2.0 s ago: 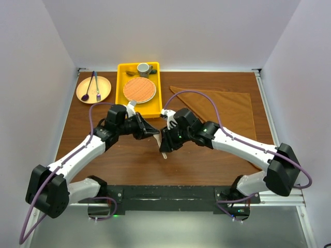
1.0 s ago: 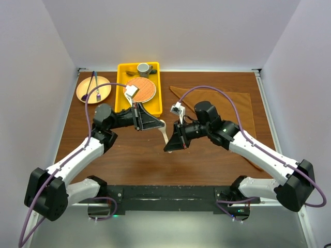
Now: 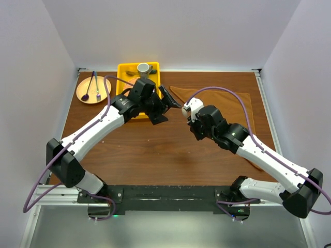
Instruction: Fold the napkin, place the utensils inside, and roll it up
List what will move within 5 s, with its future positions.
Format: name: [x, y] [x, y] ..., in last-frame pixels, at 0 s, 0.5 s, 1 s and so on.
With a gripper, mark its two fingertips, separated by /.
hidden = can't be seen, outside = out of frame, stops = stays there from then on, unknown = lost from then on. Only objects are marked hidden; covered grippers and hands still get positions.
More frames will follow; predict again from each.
light wooden spoon: [188, 118] [188, 119] [185, 121] [181, 122] [179, 122] [189, 119] [213, 115] [216, 117] [214, 118] [214, 119] [212, 121]
robot's left gripper: [168, 119]/[180, 107] [179, 122]/[188, 111] [184, 117]/[184, 117] [179, 116]/[180, 116] [178, 116]/[178, 116] [121, 101]/[136, 92] [113, 104]/[130, 98] [114, 105]/[131, 103] stops
robot's right gripper: [192, 129]/[192, 128] [193, 129]/[193, 129] [186, 139]/[197, 128] [180, 136]/[185, 130] [181, 130]/[181, 129] [198, 121]/[199, 119] [218, 117]/[219, 116] [218, 121]/[219, 120] [216, 123]/[217, 122] stops

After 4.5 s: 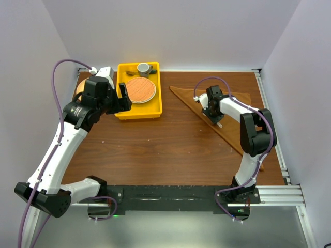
robot's left gripper: [114, 105]/[131, 103] [114, 105]/[131, 103] [114, 105]/[131, 103] [120, 106]/[135, 103] [158, 98]/[167, 95] [170, 83]/[177, 81] [169, 93]/[175, 90] [169, 92]/[174, 89] [170, 90]/[173, 88] [171, 88]/[171, 88] [180, 85]/[180, 85]
robot's right gripper: [215, 123]/[216, 122] [214, 124]/[217, 121] [214, 124]/[216, 122] [214, 120]/[220, 117] [211, 116]/[219, 116] [212, 116]/[221, 118] [212, 119]/[221, 120] [213, 121]/[223, 122] [214, 120]/[224, 121] [215, 119]/[225, 121] [218, 116]/[228, 118]

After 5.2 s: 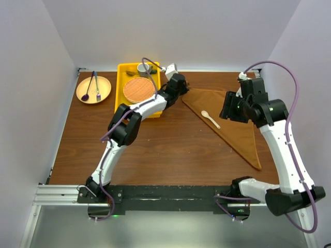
robot's left gripper: [186, 86]/[186, 86] [208, 99]/[208, 99] [216, 108]/[216, 108] [219, 117]/[219, 117] [220, 120]/[220, 120] [220, 123]/[220, 123] [221, 121]/[228, 121] [209, 102]/[210, 102] [209, 109]/[210, 109] [205, 113]/[205, 112] [202, 112]/[203, 112]
robot's right gripper: [221, 115]/[232, 117] [226, 114]/[238, 116] [228, 116]/[239, 119] [228, 116]/[240, 119] [228, 117]/[240, 120] [228, 117]/[240, 120] [227, 118]/[239, 121] [222, 112]/[231, 116] [223, 123]/[225, 124] [222, 127]/[223, 128] [220, 130]/[222, 131]

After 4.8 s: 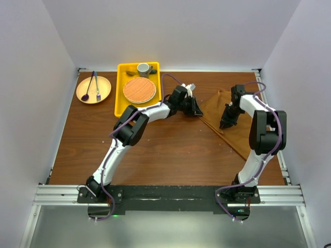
robot's left gripper: [202, 114]/[202, 114] [203, 111]/[204, 111] [203, 111]/[204, 111] [193, 109]/[196, 108] [168, 124]/[174, 125] [158, 133]/[165, 136] [158, 132]/[165, 136] [156, 130]/[163, 134] [156, 130]/[163, 133] [155, 130]/[163, 132] [154, 133]/[162, 135]
robot's right gripper: [220, 128]/[222, 128] [221, 130]/[222, 130] [222, 132]/[225, 132] [226, 123]/[235, 126] [235, 125]/[245, 133] [255, 151]/[259, 161] [256, 160]/[260, 170] [257, 162]/[261, 172] [257, 163]/[260, 172] [259, 164]/[260, 168] [261, 164]/[261, 165]

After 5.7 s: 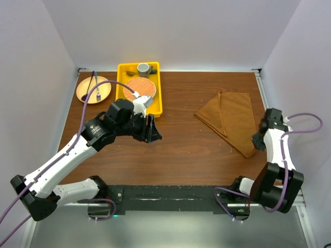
brown cloth napkin: [232, 120] [229, 116] [226, 112] stops
robot's left gripper: [154, 134]/[161, 137] [154, 135]/[161, 137] [154, 134]/[161, 137] [154, 131]/[161, 134] [154, 130]/[161, 131] [155, 128]/[162, 130] [174, 120]/[181, 120] [187, 108]/[195, 107] [190, 109]/[197, 108] [193, 109]/[198, 108] [195, 107]/[200, 106]
robot's right gripper: [256, 147]/[257, 147] [236, 124]/[236, 124] [219, 112]/[219, 112] [210, 109]/[211, 109] [206, 110]/[207, 110] [198, 105]/[208, 106] [219, 116]/[230, 118] [217, 125]/[225, 125] [214, 127]/[222, 126] [213, 129]/[219, 128] [217, 129]/[219, 128]

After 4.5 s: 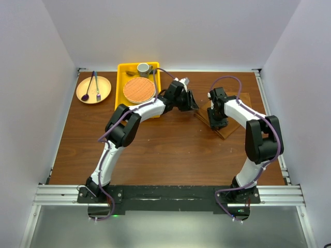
robot's left gripper: [194, 109]/[198, 108] [195, 108]/[200, 107] [195, 109]/[200, 108] [196, 109]/[200, 108] [199, 106]/[203, 105] [205, 112]/[206, 112] [201, 114]/[202, 114] [200, 111]/[204, 111] [199, 115]/[201, 115] [198, 117]/[200, 117] [195, 120]/[198, 120]
robot's right gripper: [213, 129]/[219, 129] [217, 129]/[219, 128] [220, 129]/[220, 129] [221, 133]/[222, 133] [220, 127]/[227, 128] [225, 136]/[227, 137] [226, 132]/[230, 133] [237, 123]/[242, 126] [242, 115]/[245, 117] [247, 117]/[250, 119] [242, 114]/[250, 117]

